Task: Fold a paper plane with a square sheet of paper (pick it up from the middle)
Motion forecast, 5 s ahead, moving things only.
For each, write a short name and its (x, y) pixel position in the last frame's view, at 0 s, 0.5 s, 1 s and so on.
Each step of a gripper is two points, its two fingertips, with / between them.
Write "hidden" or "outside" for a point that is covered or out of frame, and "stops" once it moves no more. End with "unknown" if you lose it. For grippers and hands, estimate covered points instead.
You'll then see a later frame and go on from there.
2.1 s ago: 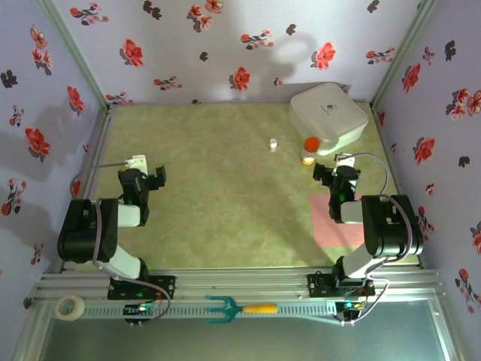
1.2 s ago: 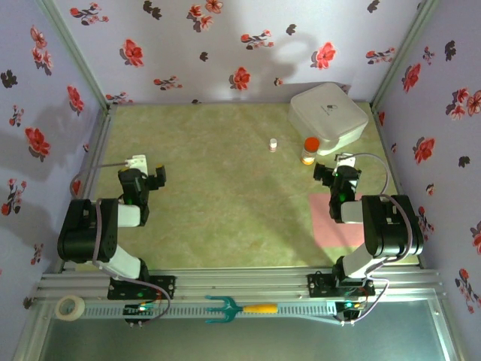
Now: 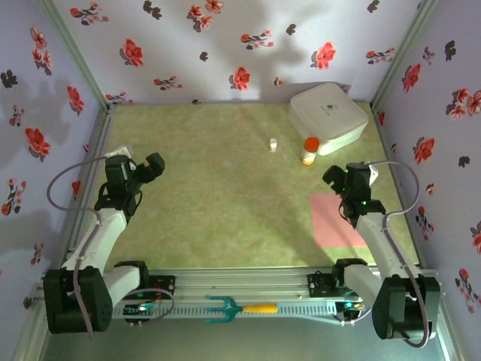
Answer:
pink square paper sheet: (340, 220) (339, 219) (338, 218) (295, 220) (289, 218) (289, 218) (259, 215) (227, 214) stops
robot's left gripper: (134, 169)/(156, 157) (170, 183)/(188, 173) (169, 183)/(187, 174) (168, 185)/(186, 175) (180, 191)/(198, 183) (197, 194)/(216, 189) (190, 192)/(211, 189) (186, 192)/(207, 189) (209, 193)/(226, 192) (219, 203)/(239, 205) (219, 208)/(241, 210)
robot's right gripper: (334, 173)/(354, 190) (321, 193)/(338, 211) (315, 198)/(328, 216) (278, 198)/(287, 217) (283, 184)/(298, 199) (285, 206)/(302, 217) (258, 203)/(273, 214) (230, 198)/(242, 211) (266, 185)/(280, 200) (277, 195)/(295, 210) (274, 198)/(294, 213)

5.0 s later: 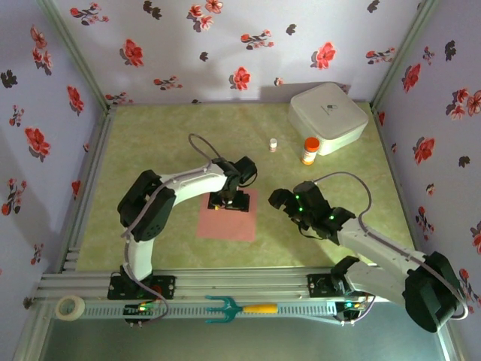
pink square paper sheet: (227, 214) (227, 214) (227, 214) (227, 214) (227, 214) (232, 209) (242, 198) (253, 195) (253, 206) (250, 208) (248, 209)
robot's left gripper: (219, 208)/(241, 210) (218, 207)/(241, 209) (217, 209)/(240, 211) (217, 210)/(240, 212) (219, 210)/(237, 211) (226, 206)/(237, 206) (239, 195)/(246, 194) (249, 193)/(254, 190) (248, 205)/(253, 202) (239, 208)/(249, 204) (233, 208)/(244, 206)
robot's right gripper: (274, 198)/(294, 213) (273, 199)/(292, 214) (272, 199)/(291, 214) (271, 198)/(290, 213) (270, 199)/(290, 213) (272, 197)/(292, 212) (278, 194)/(299, 208) (279, 186)/(297, 199) (269, 190)/(287, 202) stops

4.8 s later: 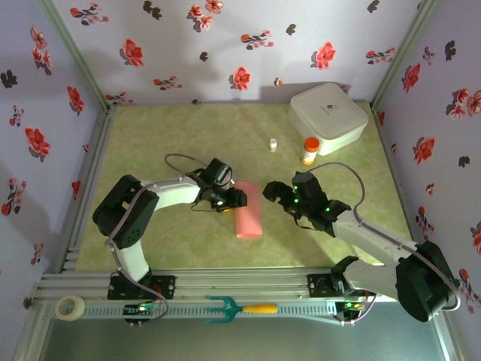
robot's right gripper: (267, 190)/(284, 202) (267, 191)/(284, 202) (266, 194)/(283, 206) (266, 196)/(283, 209) (267, 198)/(283, 211) (267, 198)/(283, 211) (267, 198)/(283, 211) (267, 198)/(283, 211) (267, 198)/(283, 211) (267, 199)/(283, 211) (265, 202)/(275, 210)

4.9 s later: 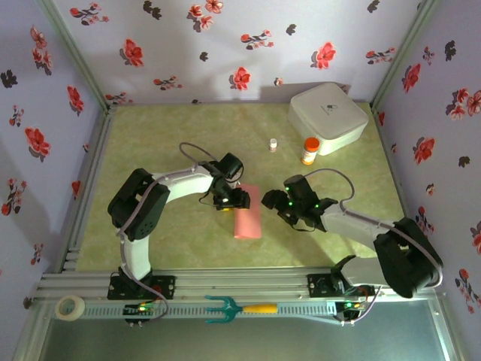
robot's left gripper: (231, 209)/(245, 208) (231, 209)/(245, 208) (231, 209)/(245, 209) (232, 209)/(246, 208) (235, 190)/(240, 189) (243, 196)/(244, 196) (243, 199)/(244, 198) (237, 207)/(238, 207) (239, 194)/(240, 194) (237, 198)/(238, 197) (237, 192)/(239, 191)
robot's right gripper: (266, 201)/(279, 211) (261, 207)/(262, 207) (253, 206)/(253, 207) stops

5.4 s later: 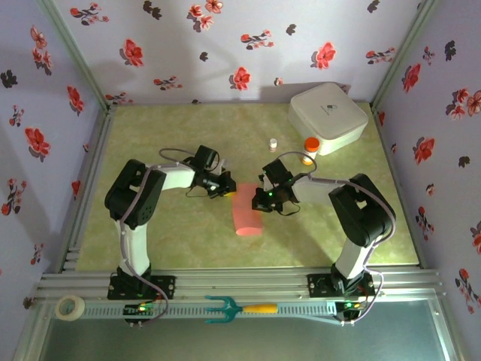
robot's left gripper: (236, 191)/(236, 191) (235, 186)/(235, 186) (233, 183)/(234, 182) (230, 176)/(231, 175) (239, 200)/(239, 200) (240, 208)/(241, 208) (235, 214)/(236, 214) (242, 212)/(242, 211) (237, 222)/(237, 222) (241, 217)/(242, 217) (240, 228)/(240, 228)

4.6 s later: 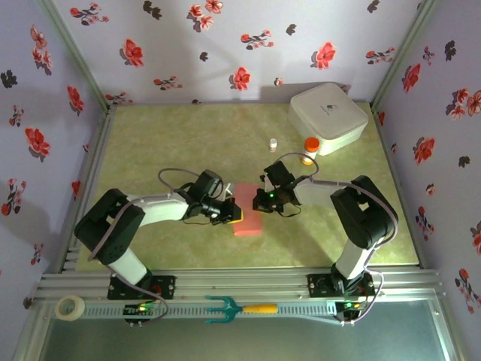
robot's left gripper: (243, 219)/(243, 219) (240, 229)/(240, 228) (238, 235)/(238, 235) (236, 236)/(237, 236) (239, 213)/(240, 213) (236, 218)/(237, 218) (239, 208)/(239, 208) (242, 195)/(242, 195) stops
robot's right gripper: (256, 208)/(256, 208) (256, 208)/(256, 208) (256, 208)/(256, 208) (256, 208)/(256, 208) (256, 208)/(256, 208) (256, 208)/(256, 208) (256, 208)/(256, 209) (256, 209)/(256, 209) (256, 208)/(259, 209) (262, 220)/(270, 224) (262, 227)/(268, 232)

